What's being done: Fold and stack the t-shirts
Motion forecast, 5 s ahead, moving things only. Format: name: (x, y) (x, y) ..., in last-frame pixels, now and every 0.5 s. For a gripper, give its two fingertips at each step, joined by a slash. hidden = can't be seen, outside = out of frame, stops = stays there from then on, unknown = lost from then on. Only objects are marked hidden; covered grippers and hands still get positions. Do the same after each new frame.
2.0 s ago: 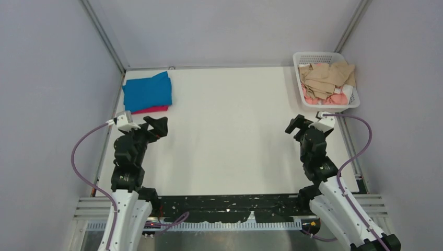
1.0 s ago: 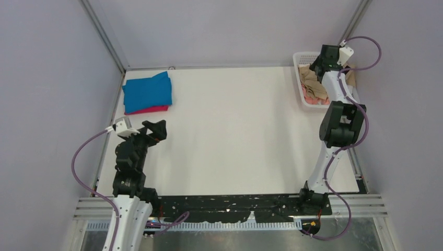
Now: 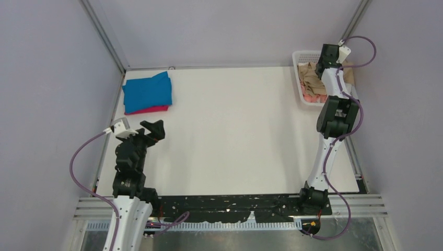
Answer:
tan t-shirt: (325, 78) (321, 56) (249, 86) (229, 120) (236, 136) (236, 136) (236, 136) (235, 136) (232, 135) (228, 137) (228, 137)
robot's left gripper: (144, 128)/(161, 120) (153, 128)/(168, 120) (158, 136)/(173, 127) (150, 145)/(166, 135) (162, 152)/(177, 141) (196, 165)/(213, 163) (218, 161)/(235, 164) (223, 164)/(228, 166) (211, 155)/(212, 155) (194, 155)/(195, 155) (194, 156)/(195, 156)
robot's right gripper: (323, 74)/(324, 74) (334, 31)/(335, 31) (267, 22)/(269, 22) (258, 100)/(265, 100) (264, 126)/(285, 127) (265, 136)/(285, 139) (275, 136)/(294, 142) (275, 137)/(295, 143) (271, 141)/(290, 146) (256, 152)/(274, 154) (261, 149)/(265, 149)

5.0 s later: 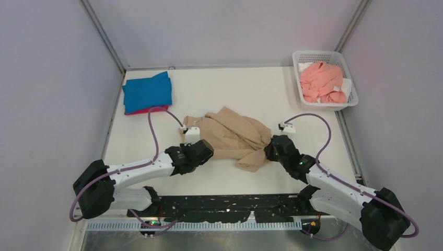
tan t-shirt: (228, 137) (231, 131) (219, 117) (221, 118) (219, 108) (224, 126) (227, 136) (227, 136) (228, 133) (229, 127) (229, 125)
robot's left gripper: (193, 156)/(194, 156) (173, 128)/(173, 128) (132, 100)/(132, 100) (150, 70)/(151, 70) (148, 39)/(149, 39) (174, 139)/(177, 138) (165, 151)/(186, 146) (188, 166)/(207, 166) (199, 158)/(217, 158) (197, 134)/(215, 131) (180, 147)/(199, 143)
robot's right gripper: (266, 149)/(268, 149) (283, 120)/(284, 120) (289, 85)/(290, 84) (274, 71)/(276, 70) (267, 41)/(269, 41) (274, 125)/(284, 128) (287, 130)/(308, 136) (286, 150)/(305, 159) (282, 152)/(295, 158) (283, 150)/(291, 154) (278, 155)/(286, 158)

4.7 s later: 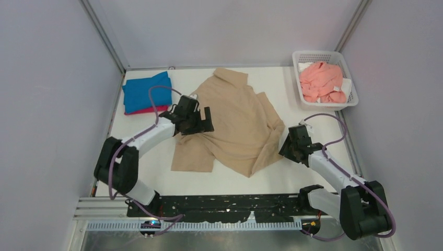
tan t-shirt: (230, 125) (228, 125) (228, 125) (228, 125) (228, 125) (228, 125) (225, 116) (205, 115) (198, 130) (216, 145) (229, 144)
robot's left gripper: (195, 132)/(213, 130) (164, 167)/(184, 160) (163, 175)/(182, 167) (169, 168)/(185, 162) (175, 168)/(183, 165) (179, 168)/(180, 168) (170, 134)/(171, 134) (118, 99)/(119, 99) (42, 94)/(43, 94) (134, 34)/(135, 34) (183, 70)/(184, 70)
robot's right gripper: (281, 152)/(289, 156) (275, 156)/(283, 159) (276, 154)/(280, 155) (278, 154)/(279, 154) (278, 153)/(279, 153) (279, 153)/(280, 153) (288, 130)/(289, 130) (312, 90)/(313, 90) (355, 78)/(356, 78) (312, 58)/(314, 59) (280, 89)/(281, 89)

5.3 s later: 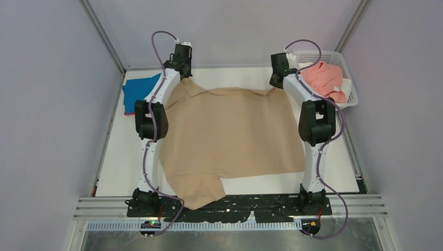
robot's left gripper: (185, 74)/(185, 74) (182, 64)/(183, 64) (178, 66)/(193, 59) (181, 69)/(198, 62) (185, 141)/(203, 135) (175, 145)/(192, 138) (170, 147)/(189, 141) (184, 167)/(204, 169) (189, 199)/(198, 202) (190, 205)/(196, 208) (198, 193)/(198, 193)
robot's right gripper: (277, 84)/(278, 84) (281, 73)/(282, 73) (271, 59)/(284, 64) (262, 74)/(280, 79) (268, 137)/(286, 142) (266, 144)/(283, 151) (274, 153)/(292, 161) (283, 145)/(301, 155) (286, 145)/(304, 154) (288, 146)/(306, 156) (295, 151)/(311, 165)

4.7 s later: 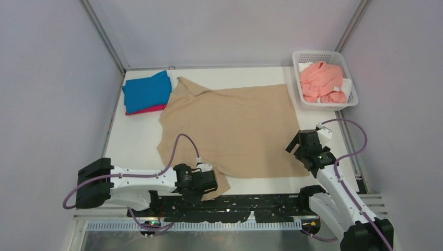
tan t-shirt: (228, 137) (228, 136) (228, 135) (228, 135) (229, 134) (230, 132) (228, 125) (227, 122) stops
robot's left gripper: (195, 202)/(196, 202) (198, 191)/(199, 191) (197, 186)/(198, 186) (197, 184)/(198, 184) (197, 183)/(198, 183) (191, 169)/(192, 169) (184, 146)/(184, 146) (180, 131)/(181, 131) (182, 125)/(182, 124) (168, 121)/(187, 116) (178, 134)/(195, 127)
robot's right gripper: (292, 148)/(309, 159) (292, 157)/(307, 172) (293, 161)/(306, 177) (295, 162)/(303, 173) (300, 166)/(301, 166) (299, 163)/(299, 164) (297, 142)/(298, 143) (295, 127)/(296, 128) (294, 124)/(294, 125) (288, 113)/(298, 124) (280, 113)/(295, 124)

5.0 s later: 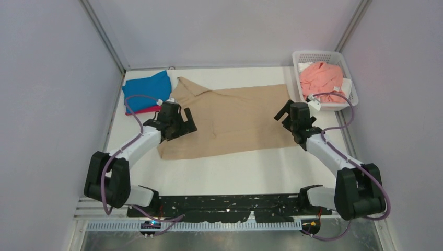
tan t-shirt: (227, 121) (227, 122) (224, 130) (222, 133) (221, 137) (221, 139) (221, 140) stops
robot's left gripper: (178, 135)/(196, 128) (182, 145)/(199, 138) (179, 159)/(195, 151) (177, 162)/(193, 154) (176, 164)/(193, 156) (172, 169)/(189, 161) (164, 148)/(183, 140) (165, 124)/(184, 116) (174, 84)/(191, 76) (174, 84)/(189, 73) (179, 91)/(190, 78)
robot's right gripper: (279, 114)/(294, 125) (272, 131)/(287, 140) (277, 150)/(293, 160) (274, 139)/(289, 149) (274, 137)/(286, 149) (281, 150)/(292, 163) (276, 156)/(292, 167) (276, 159)/(295, 168) (272, 135)/(290, 142) (274, 131)/(292, 138) (276, 129)/(294, 137)

